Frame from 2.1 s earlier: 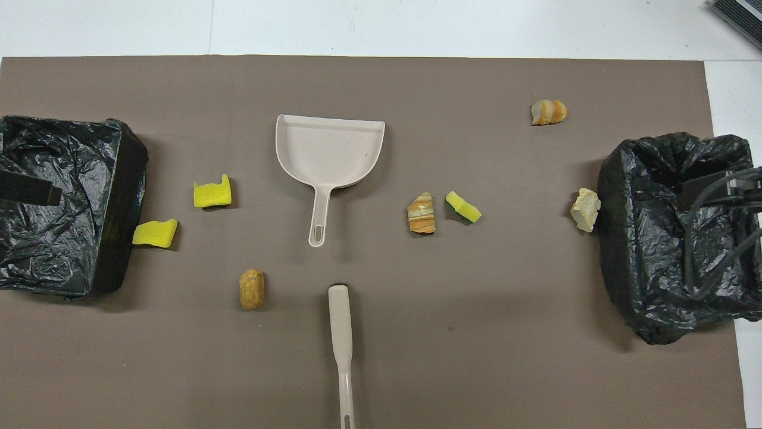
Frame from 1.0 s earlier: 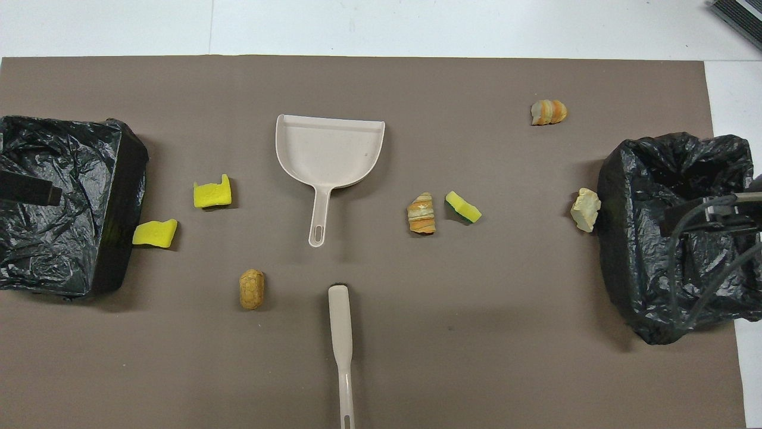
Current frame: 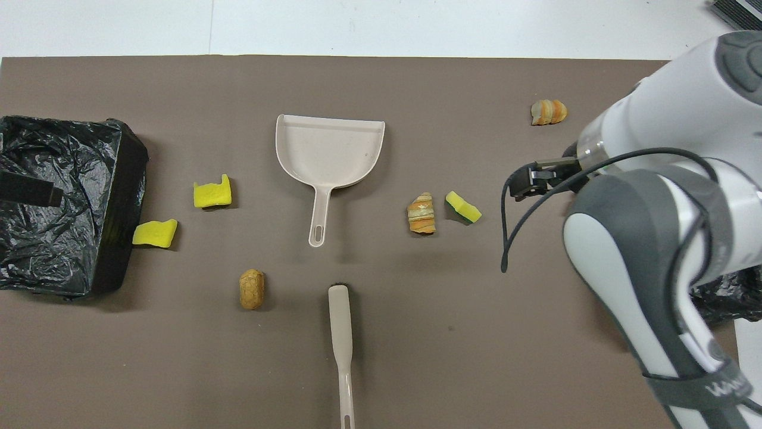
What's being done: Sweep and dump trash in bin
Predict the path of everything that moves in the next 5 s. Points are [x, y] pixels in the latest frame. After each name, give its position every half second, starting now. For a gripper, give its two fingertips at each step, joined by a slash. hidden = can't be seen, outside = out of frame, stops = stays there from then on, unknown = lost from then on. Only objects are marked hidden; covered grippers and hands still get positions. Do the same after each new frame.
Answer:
beige dustpan: [329, 162] [329, 162] [329, 162] [329, 162] [329, 162] [329, 162] [342, 159] [406, 129] [424, 137] [431, 157] [431, 157]
robot's left gripper: [51, 197]/outside [55, 199]/outside [66, 199]/outside [72, 201]/outside [80, 221]/[8, 211] [101, 224]/[31, 214] [234, 262]/[174, 256] [315, 322]/[262, 319] [353, 379]/[305, 375] [368, 393]/[325, 391] [351, 387]/[338, 387]
robot's right gripper: [571, 191]/[516, 193] [472, 186]/[423, 176] [379, 194]/[338, 172] [330, 210]/[288, 193] [334, 217]/[298, 206] [332, 209]/[317, 204] [389, 180]/[371, 180] [453, 163]/[438, 170] [491, 169]/[479, 179] [482, 184]/[471, 196] [483, 182]/[472, 194]

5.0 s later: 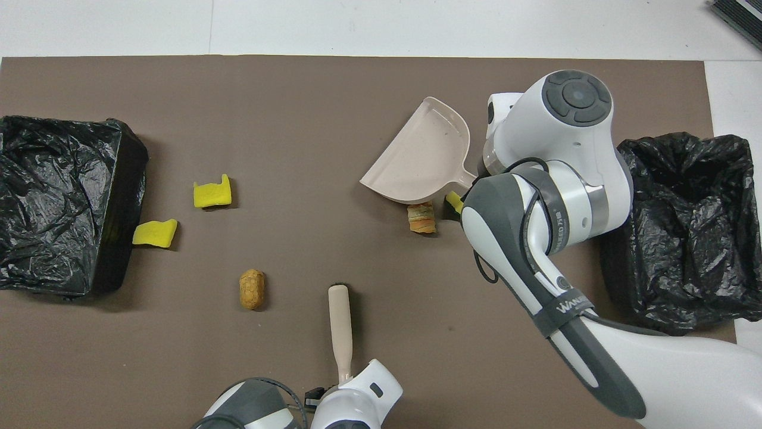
beige dustpan: [431, 157] [426, 160] [389, 198] [371, 243] [375, 255] stops
beige hand brush: [343, 356] [307, 310] [229, 273] [162, 268] [151, 273] [189, 279] [253, 280] [311, 295] [302, 300] [278, 312] [214, 328]
yellow sponge piece: [155, 234] [155, 234] [155, 234] [155, 234] hidden [193, 232] [263, 236] [328, 250] [314, 250] [299, 249] [298, 249]
brown oval nugget: [251, 290] [251, 290] hidden [251, 290] [251, 290] [252, 290] [257, 291] [264, 294] hidden hidden [266, 294]
robot's left gripper: [352, 387]/[339, 387] [304, 326]/[290, 329] [209, 297]/[194, 301] [162, 292]/[147, 295] [155, 302]/[140, 305] [211, 304]/[197, 306] [275, 309]/[262, 308] [335, 332]/[322, 331] [312, 329]/[298, 330] [268, 351]/[254, 353] [222, 359]/[208, 364]
robot's right gripper: [483, 182]/[472, 194] [478, 182]/[471, 195] [421, 223]/[416, 239] [429, 240]/[429, 255] [434, 242]/[435, 258] [435, 242]/[436, 258] [436, 242]/[437, 257] stops

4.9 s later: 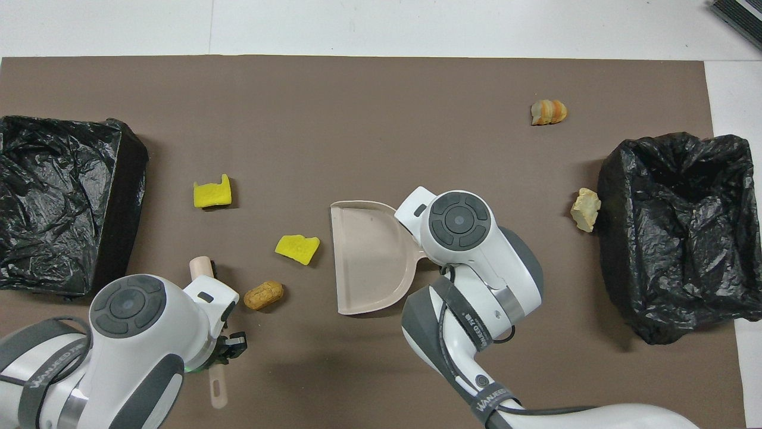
beige hand brush: [210, 331] [234, 313] [258, 295] [322, 297] [329, 286] [238, 232] [169, 224] [190, 231] [309, 263] [332, 278] [335, 279]
yellow sponge piece: [298, 249] [298, 249] [298, 249] [351, 246] [371, 244] stops
notched yellow-green sponge piece: [213, 192] [213, 192] [213, 192] [213, 192] [213, 192] [213, 192] [214, 192] [229, 196] [327, 225] [337, 232] [338, 234]
brown oval nugget: [264, 294] [277, 290] [289, 286] [347, 292] [370, 295] stops
robot's left gripper: [223, 357]/[208, 362] [257, 337]/[244, 343] [296, 306]/[283, 307] [342, 331]/[329, 329] [329, 303]/[316, 303] [204, 262]/[190, 262] [165, 254]/[151, 253] [230, 267]/[217, 264] [307, 296]/[294, 293] [340, 314]/[327, 312] [338, 312]/[324, 310]

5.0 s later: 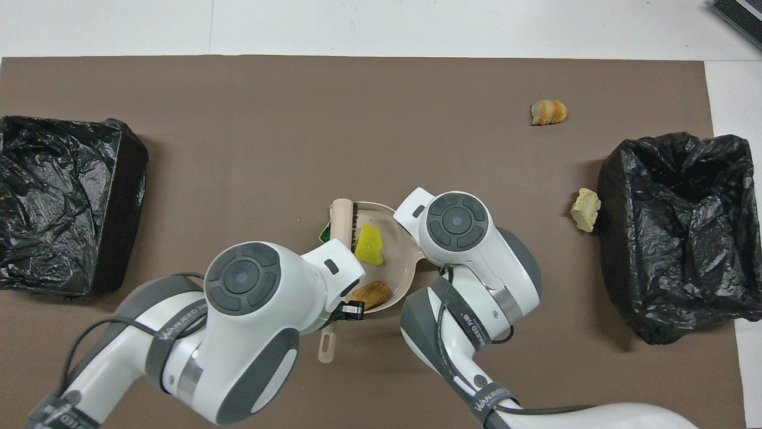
beige dustpan: [381, 255] [384, 254] [385, 252] [392, 240] [437, 214] [489, 204] [581, 199] [651, 207] [722, 229] [759, 243] [761, 249]
beige hand brush: [336, 279] [293, 281] [286, 293] [293, 303] [347, 344] [362, 383] [369, 383] stops
yellow sponge piece: [370, 244] [372, 242] [372, 240] [380, 228] [425, 202] [475, 191] [567, 187] [637, 194] [712, 213] [758, 226] [744, 233]
notched yellow-green sponge piece: [338, 234] [341, 234] [341, 232] [346, 220] [388, 192] [436, 179] [528, 172] [595, 182] [667, 205] [685, 229] [685, 230]
brown oval nugget: [370, 296] [372, 293] [371, 290] [377, 281] [422, 260] [474, 253] [570, 246] [642, 252] [718, 269] [758, 284] [747, 286]
robot's left gripper: [339, 311]/[326, 310] [296, 312]/[282, 313] [295, 326]/[281, 327] [306, 336]/[292, 337] [357, 384]/[344, 385] [371, 423]/[358, 424] [379, 420]/[366, 421] [394, 380]/[345, 383] [317, 276]/[259, 271] [162, 219]/[90, 202] [48, 205]/outside
robot's right gripper: [441, 241]/[442, 256] [445, 239]/[446, 254] [444, 239]/[444, 254] [468, 217]/[469, 233] [506, 205]/[508, 221] [566, 195]/[568, 212] [661, 199]/[663, 217] [738, 204]/[740, 222] outside outside outside

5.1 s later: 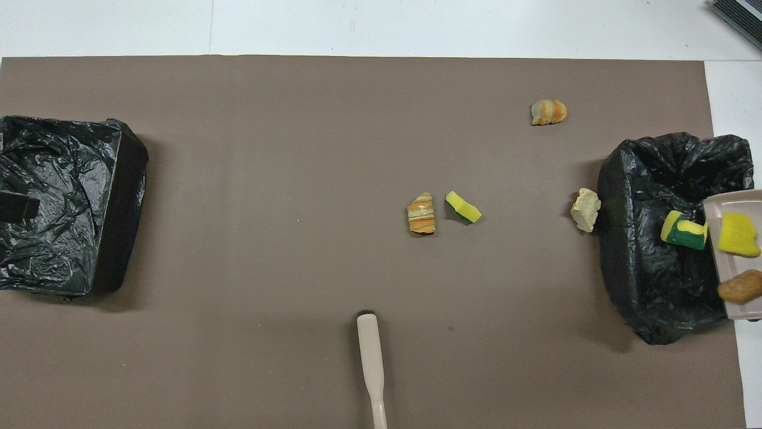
beige dustpan: [761, 250] [761, 263] [761, 257] [725, 250] [632, 226] [562, 202] [467, 176] [390, 168] [353, 176] [345, 179] [345, 179]
yellow sponge piece: [739, 235] [726, 240] [723, 234] hidden hidden hidden [723, 232] stops
brown oval nugget: [743, 286] [689, 266] [689, 267] hidden [689, 267] hidden [689, 267] stops
robot's left gripper: [25, 208]/outside [14, 215]/outside stops
robot's right gripper: outside outside outside outside [712, 223]/[707, 244] [608, 222]/[595, 238] [487, 211]/[471, 219] [401, 218]/[385, 220] [356, 226]/[340, 225] [376, 222]/[331, 223] [411, 231]/[360, 236]

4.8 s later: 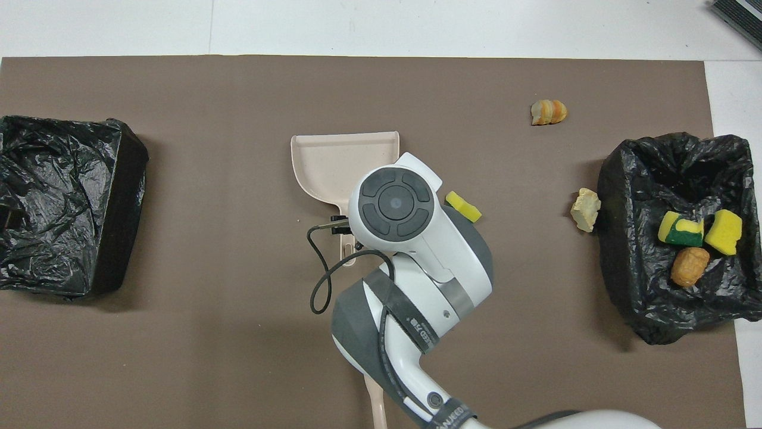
beige dustpan: [345, 179] [345, 179] [345, 179] [345, 179] [345, 179] [345, 179] [345, 179] [345, 176] [340, 168] [317, 168] [323, 187]
beige hand brush: [374, 383] [374, 383] [374, 383] [374, 383] [374, 383] [374, 383] [385, 360] [410, 331] [459, 296] [545, 265] [586, 253]
robot's left gripper: [10, 218]/outside [10, 218]/outside [20, 221]/outside [213, 225]/[146, 206] [342, 234]/[292, 225] [365, 233]/[322, 228] [360, 229]/[322, 226] [348, 219]/[333, 218] [308, 195]/[294, 189] [266, 201]/[256, 189] [274, 215]/[270, 200]
robot's right gripper: [400, 222]/[351, 226] [427, 259]/[374, 265] [425, 325]/[375, 335] [412, 387]/[364, 396] [398, 420]/[363, 427] [393, 421]/[372, 424] [389, 400]/[377, 400] [422, 357]/[409, 354] [491, 302]/[478, 299] [572, 279]/[558, 278] [600, 284]/[586, 283]

